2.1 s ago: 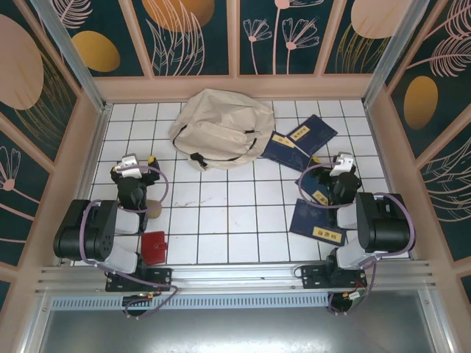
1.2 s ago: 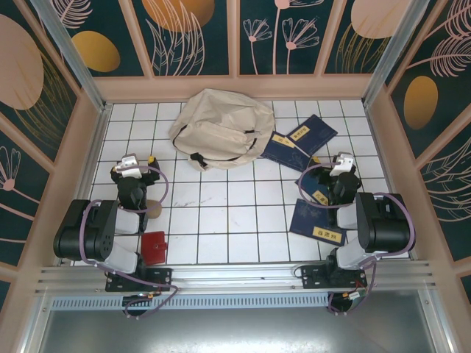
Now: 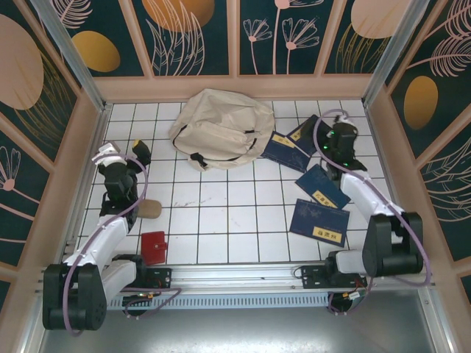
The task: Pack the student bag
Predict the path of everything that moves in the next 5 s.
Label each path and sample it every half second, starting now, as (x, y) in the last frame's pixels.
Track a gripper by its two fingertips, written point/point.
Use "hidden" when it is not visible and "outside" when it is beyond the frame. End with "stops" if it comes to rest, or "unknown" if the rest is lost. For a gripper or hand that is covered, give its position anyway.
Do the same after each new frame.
beige canvas backpack: (222, 129) (222, 129) (220, 129) (216, 138) (216, 154) stops
robot's left gripper: (112, 155)/(136, 142) (126, 159)/(149, 148) (134, 158)/(155, 147) (140, 155)/(160, 144) (161, 149)/(181, 140) (201, 156)/(220, 151) (211, 161)/(229, 155) (241, 164)/(252, 162) (245, 170)/(253, 170) (245, 167)/(247, 167) (245, 167)/(248, 167)
robot's right gripper: (308, 126)/(329, 138) (248, 144)/(263, 156) (233, 154)/(244, 164) (219, 158)/(222, 160) (240, 176)/(255, 183) (249, 168)/(256, 172) (244, 181)/(251, 186) (264, 160)/(271, 166) (270, 161)/(277, 168) stops

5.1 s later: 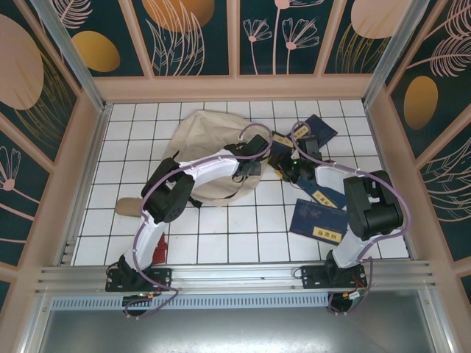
beige canvas backpack: (216, 157) (216, 157) (216, 157) (215, 154) (216, 147) (217, 143) stops
robot's left gripper: (245, 167)/(248, 167) (245, 167)/(245, 167) (241, 162)/(241, 162) (238, 165)/(238, 165) (227, 171)/(227, 171) (221, 170)/(221, 170) (229, 167)/(229, 167) (226, 163)/(227, 163) (217, 165)/(217, 165) (220, 160)/(232, 157) (221, 166)/(231, 163)
robot's right gripper: (269, 164)/(275, 171) (265, 165)/(271, 172) (258, 162)/(266, 170) (258, 164)/(258, 164) (260, 159)/(260, 159) (261, 139)/(267, 145) (248, 161)/(255, 171) (243, 170)/(245, 173) (253, 168)/(253, 168) (251, 168)/(251, 168) (244, 172)/(244, 172)

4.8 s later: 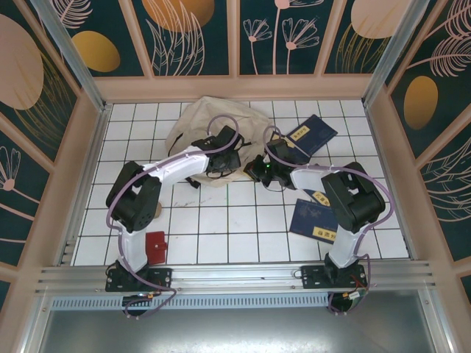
beige canvas backpack: (218, 140) (218, 140) (218, 140) (219, 141) (226, 144) (231, 142) (232, 142) (232, 142) (232, 142) (234, 144) (236, 146)
robot's left gripper: (221, 165)/(233, 161) (223, 170)/(231, 168) (225, 166)/(225, 166) (210, 168)/(210, 168) (198, 162)/(198, 162) (203, 158)/(203, 158) (213, 155)/(213, 155) (214, 156)/(214, 156) (213, 158)/(214, 158) (213, 158)/(213, 158) (203, 154)/(203, 154)
robot's right gripper: (244, 171)/(244, 172) (244, 172)/(244, 172) (245, 172)/(245, 172) (246, 171)/(246, 171) (264, 166)/(264, 166) (279, 144)/(283, 148) (254, 167)/(257, 172) (241, 161)/(246, 170) (237, 154)/(240, 163) (238, 155)/(239, 161) (243, 161)/(243, 162)

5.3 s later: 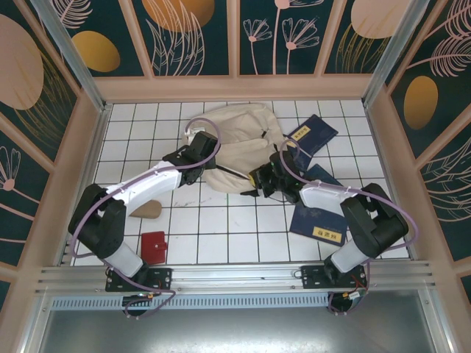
beige canvas backpack: (238, 147) (242, 149) (242, 149) (241, 149) (241, 149) (241, 149) (241, 149) (241, 150) (238, 152) (229, 156) (220, 160)
robot's left gripper: (201, 154)/(201, 154) (205, 155)/(205, 155) (208, 157)/(208, 157) (211, 155)/(212, 155) (216, 155)/(217, 155) (210, 154)/(210, 154) (209, 155)/(209, 155) (207, 159)/(207, 159) (204, 156)/(204, 156) (183, 157)/(183, 157) (167, 166)/(167, 166)
robot's right gripper: (251, 176)/(251, 177) (259, 177)/(259, 178) (264, 175)/(264, 176) (248, 165)/(258, 168) (224, 179)/(235, 175) (224, 169)/(238, 165) (220, 177)/(224, 174) (223, 190)/(223, 190) (219, 191)/(223, 188) (244, 154)/(258, 154) (259, 155)/(271, 160)

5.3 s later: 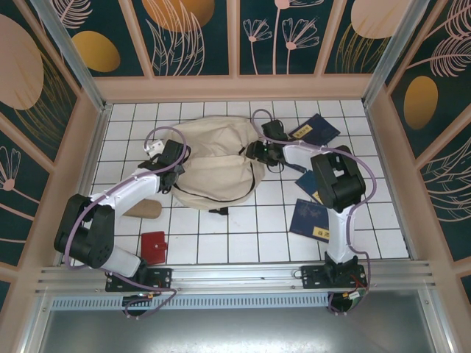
beige canvas backpack: (214, 162) (208, 161) (204, 161) stops
navy book with yellow label: (288, 152) (288, 151) (287, 151) (284, 152) (275, 157) (276, 157) (275, 161) stops
robot's left gripper: (159, 170)/(170, 164) (154, 158)/(174, 148) (166, 154)/(189, 145) (171, 154)/(195, 145) (184, 152)/(207, 144) (211, 153)/(234, 147) (215, 148)/(238, 142) (233, 154)/(251, 150) (259, 156)/(269, 154) (254, 162)/(266, 159) (256, 164)/(267, 161)
robot's right gripper: (249, 154)/(261, 158) (248, 144)/(261, 148) (298, 158)/(310, 164) (299, 163)/(305, 166) (272, 177)/(282, 182) (287, 151)/(301, 156) (284, 163)/(295, 166) (282, 176)/(293, 180) (284, 169)/(292, 173) stops

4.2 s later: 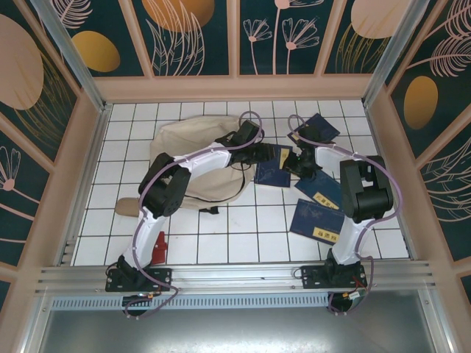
navy book with yellow label: (273, 165) (273, 165) (275, 160) (276, 155) (277, 150) (258, 111) (250, 98) (249, 97) (249, 98) (259, 109) (277, 121)
robot's left gripper: (260, 157)/(270, 154) (254, 163)/(266, 160) (258, 165)/(268, 163) (268, 165)/(275, 163) (269, 154)/(271, 154) (244, 112)/(246, 111) (242, 107)/(243, 106) (243, 107)/(244, 106) (240, 107)/(241, 105) (230, 118)/(238, 109) (207, 153)/(225, 151)
robot's right gripper: (286, 170)/(292, 173) (287, 170)/(291, 172) (288, 170)/(291, 172) (288, 170)/(292, 171) (289, 160)/(296, 165) (275, 126)/(281, 137) (268, 115)/(271, 129) (268, 109)/(267, 119) (268, 111)/(267, 115) (269, 118)/(269, 119) (289, 130)/(290, 131)

